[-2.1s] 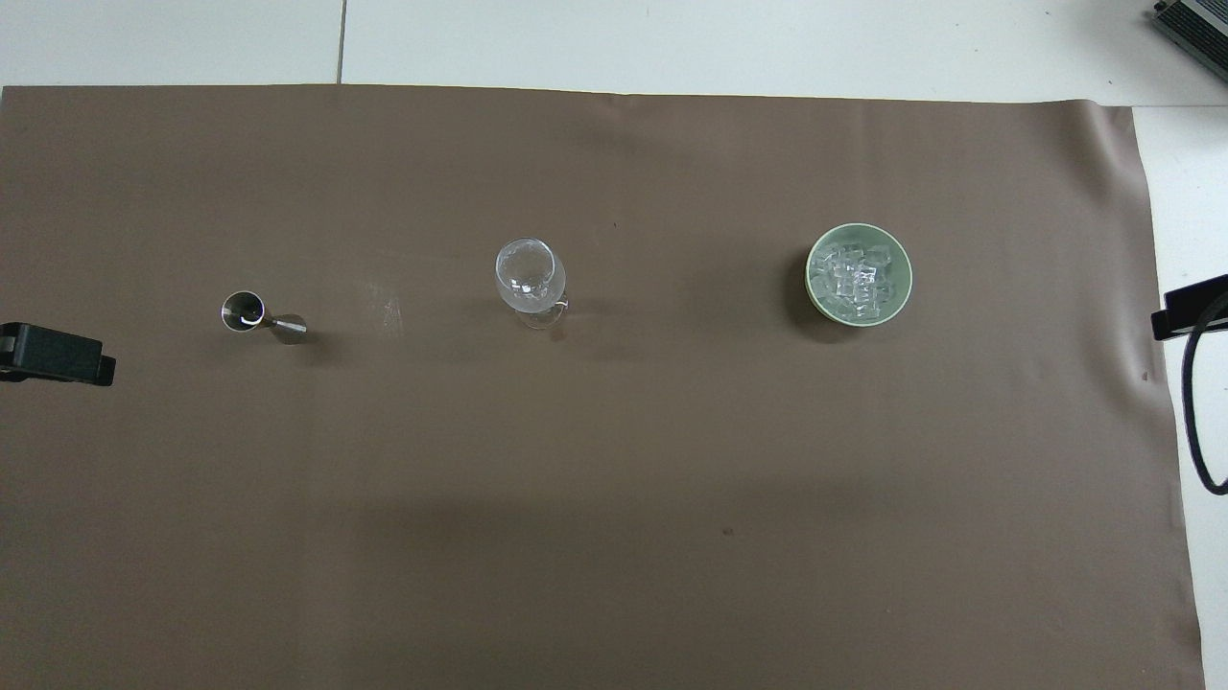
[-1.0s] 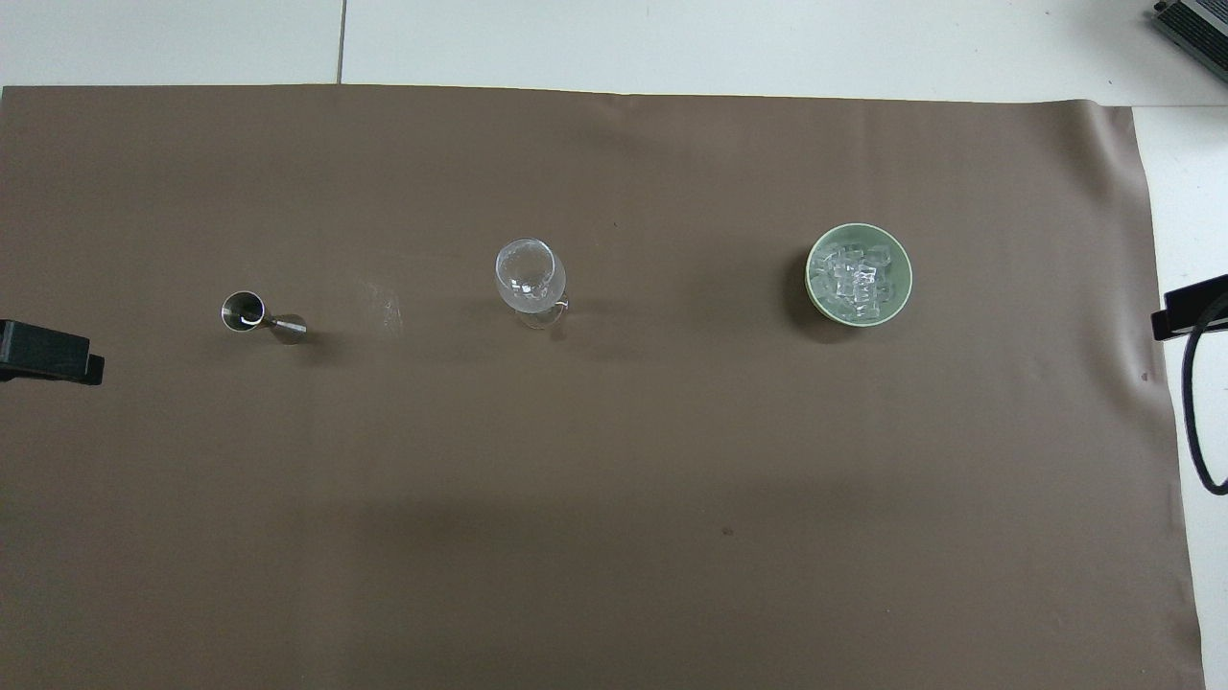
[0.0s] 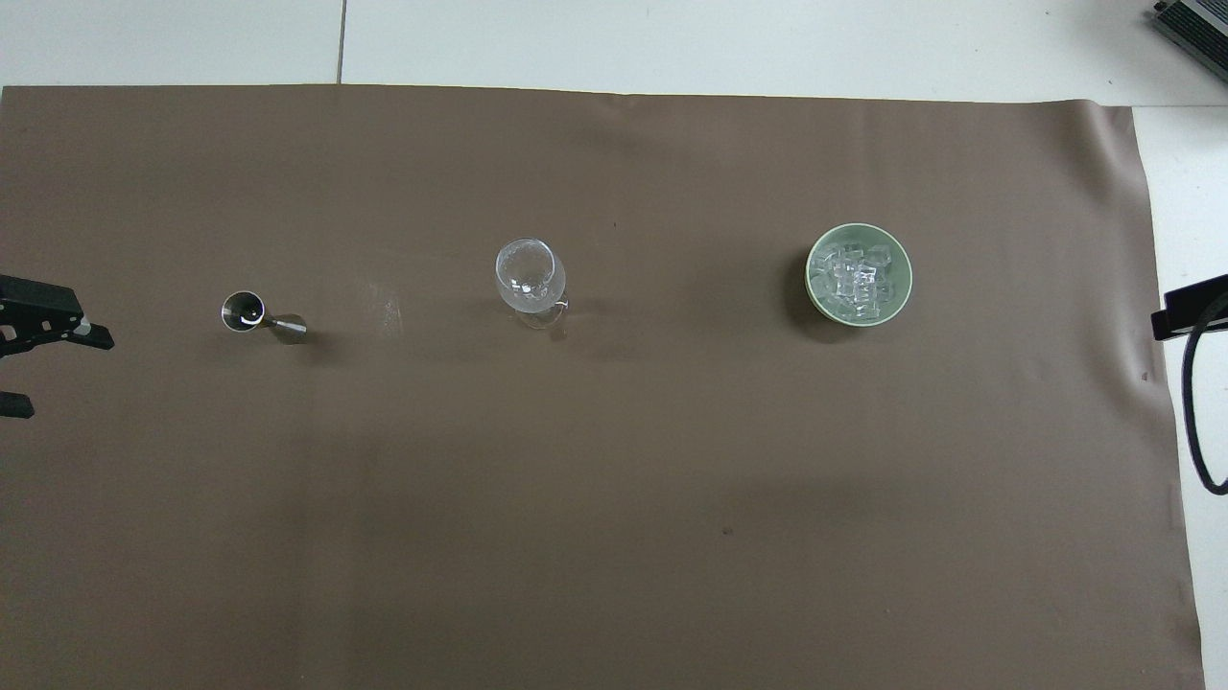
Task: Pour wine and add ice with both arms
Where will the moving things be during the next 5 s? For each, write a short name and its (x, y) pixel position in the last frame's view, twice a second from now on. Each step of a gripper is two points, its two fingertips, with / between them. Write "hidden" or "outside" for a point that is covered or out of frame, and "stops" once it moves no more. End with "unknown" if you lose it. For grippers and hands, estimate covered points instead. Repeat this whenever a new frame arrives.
robot's left gripper: (94, 349)/(10, 404) (78, 290)/(47, 378) (55, 266)/(62, 357) (91, 301)/(114, 375) (135, 314)/(163, 381) (178, 325)/(208, 388) (198, 322)/(230, 382) (231, 313)/(263, 374) (249, 307)/(283, 366) stops

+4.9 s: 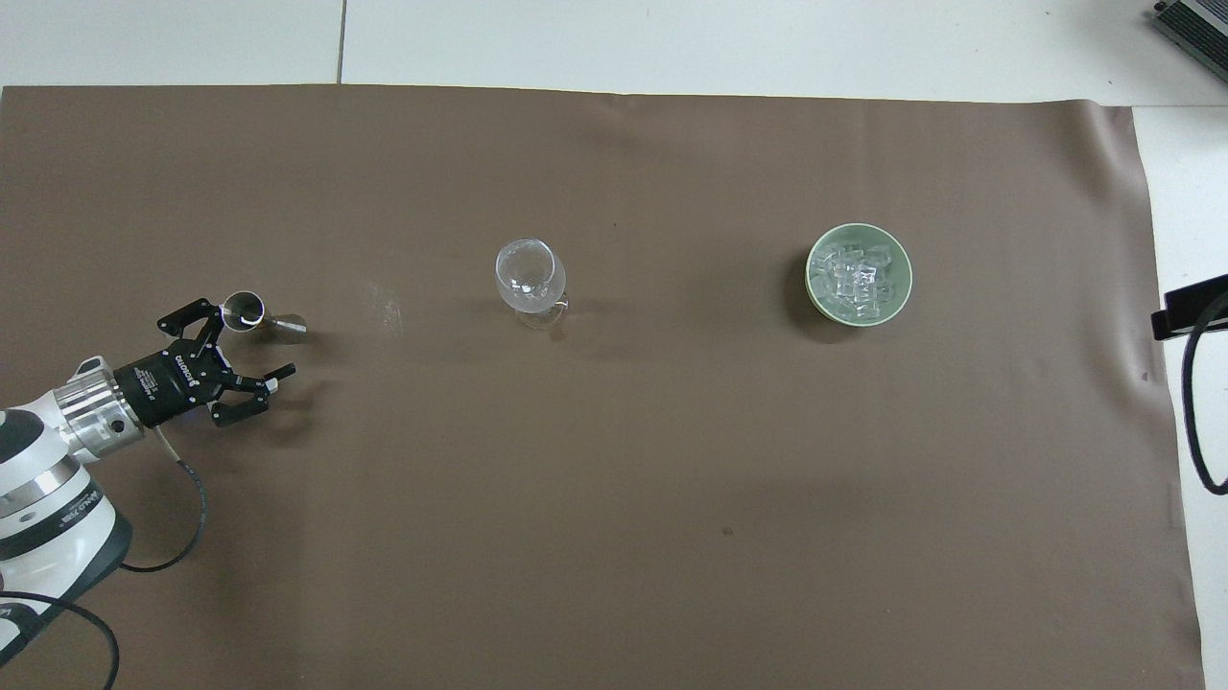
steel jigger: (265, 318) (265, 318) (265, 318) (266, 321) (268, 325) (271, 328) (270, 328) (268, 327) (256, 313) (261, 293) (286, 271)
robot's left gripper: (253, 304)/(288, 361) (260, 301)/(293, 355) (266, 305)/(293, 348) (269, 308)/(291, 343) (276, 314)/(288, 333) (276, 315)/(286, 331) (276, 316)/(285, 329) (272, 316)/(281, 329) (264, 306)/(273, 319) (276, 276)/(285, 290) (296, 259)/(306, 274)

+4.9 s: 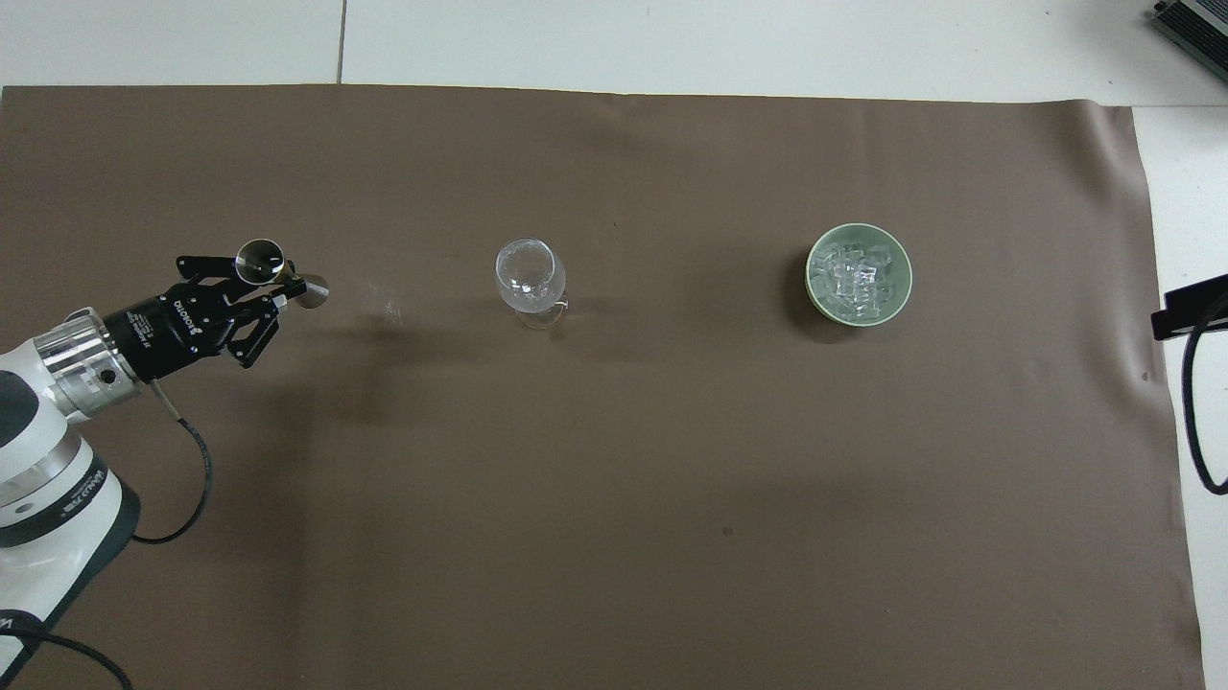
steel jigger: (280, 274) (334, 243) (366, 235) (404, 231) (434, 228) (448, 224) (456, 225) (468, 228) (472, 232) stops
robot's left gripper: (294, 261)/(304, 275) (335, 237)/(345, 252) (381, 228)/(392, 242) (410, 223)/(422, 238) (431, 225)/(443, 240) (446, 219)/(458, 234) (456, 217)/(468, 233) (465, 220)/(475, 236) stops

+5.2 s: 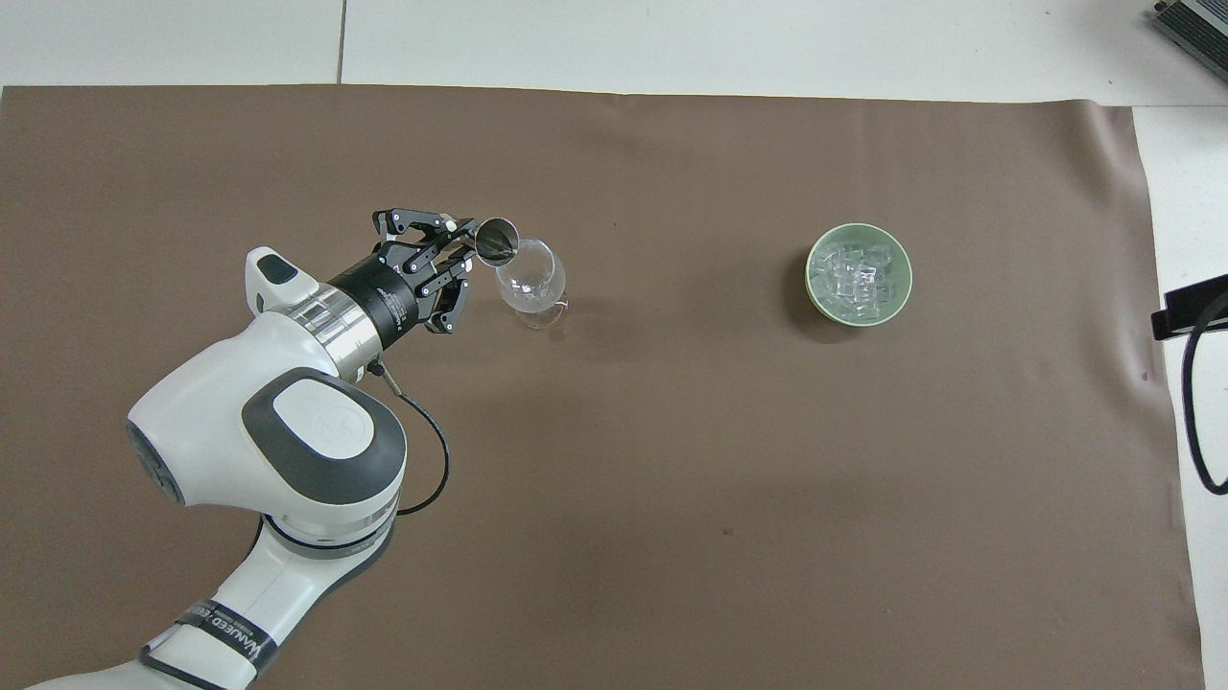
robot's left gripper: (468, 220)/(475, 238) (457, 216)/(464, 233) (465, 218)/(471, 235) (464, 212)/(469, 229) (462, 211)/(466, 228) (464, 212)/(467, 228) (461, 209)/(464, 226) (461, 209)/(463, 226) (462, 211)/(463, 227) (458, 207)/(458, 223) (464, 200)/(463, 215)
robot's right gripper: outside/(1163, 326) outside/(1163, 326) outside/(1164, 326) outside/(1164, 326) outside/(1162, 326) outside/(1121, 297) (1170, 308)/(1068, 307) stops

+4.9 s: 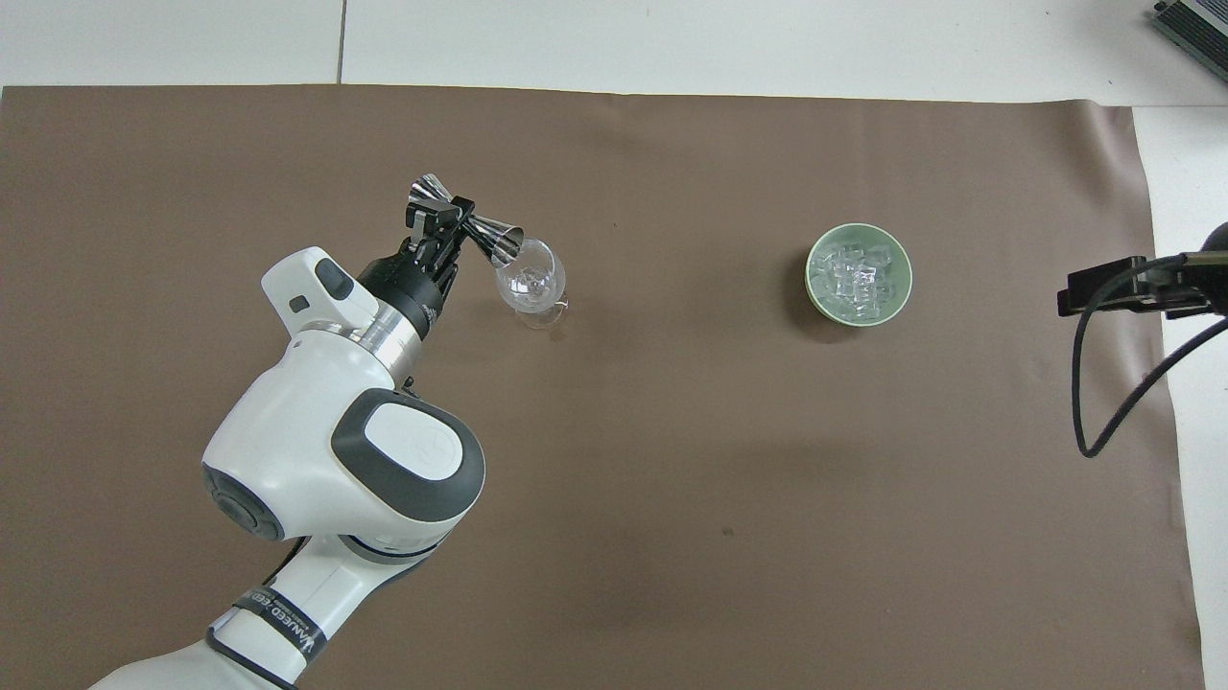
steel jigger: (468, 220) (466, 219) (464, 219) (464, 218) (463, 216) (464, 210) (464, 209) (464, 207) (464, 207) (459, 209) (434, 203)
robot's left gripper: (463, 201)/(462, 217) (463, 200)/(461, 215) (462, 200)/(459, 214) (462, 200)/(459, 214) (461, 198)/(458, 212) (463, 192)/(459, 206) (464, 189)/(460, 203) (464, 190)/(460, 203) (463, 189)/(459, 203) (446, 187)/(443, 202) (425, 179)/(428, 195)

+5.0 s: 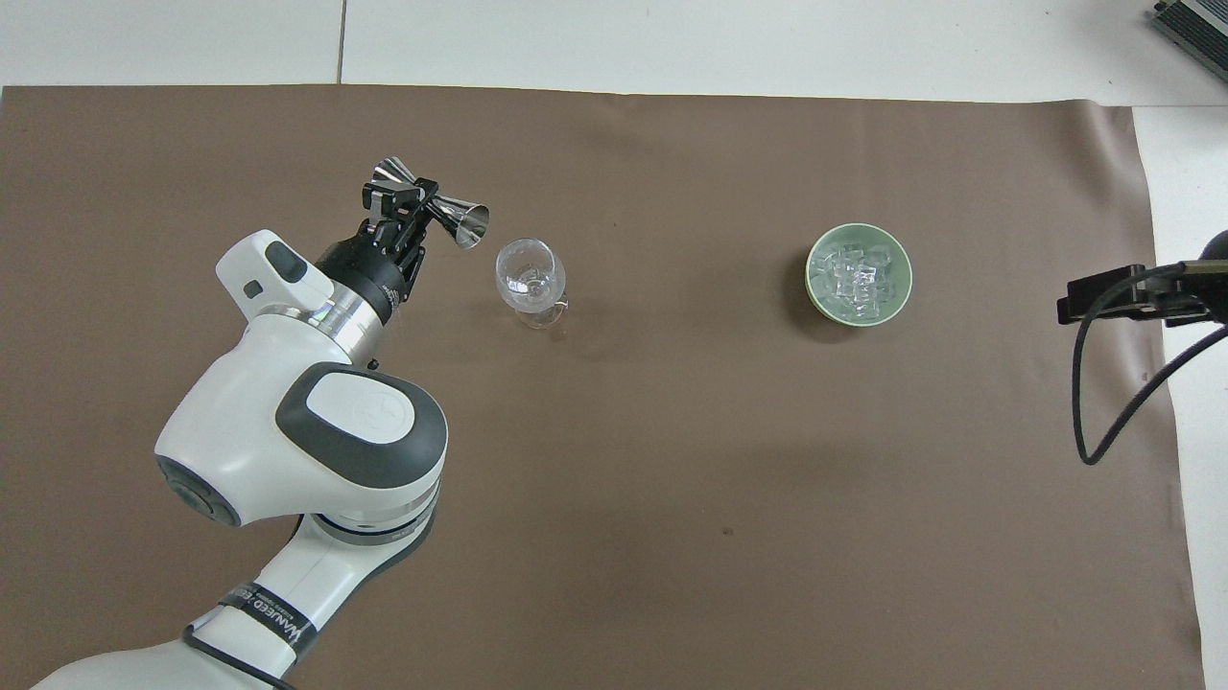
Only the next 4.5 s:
steel jigger: (434, 203) (427, 187) (387, 164) (353, 154) (287, 171) (236, 189) (236, 207) (231, 240) (240, 267) (253, 283)
robot's left gripper: (425, 178)/(428, 195) (406, 159)/(416, 177) (359, 140)/(374, 158) (346, 145)/(360, 163) (297, 164)/(307, 183) (241, 191)/(251, 206) (236, 216)/(245, 229) (239, 232)/(248, 244) (247, 258)/(257, 269) (262, 278)/(271, 288)
robot's right gripper: (1164, 314)/(1065, 312) (1135, 305)/(1039, 302) (1003, 287)/(921, 288) (928, 274)/(857, 277) (901, 273)/(834, 276) (895, 282)/(831, 283) (883, 283)/(835, 283) (880, 283)/(841, 283) stops

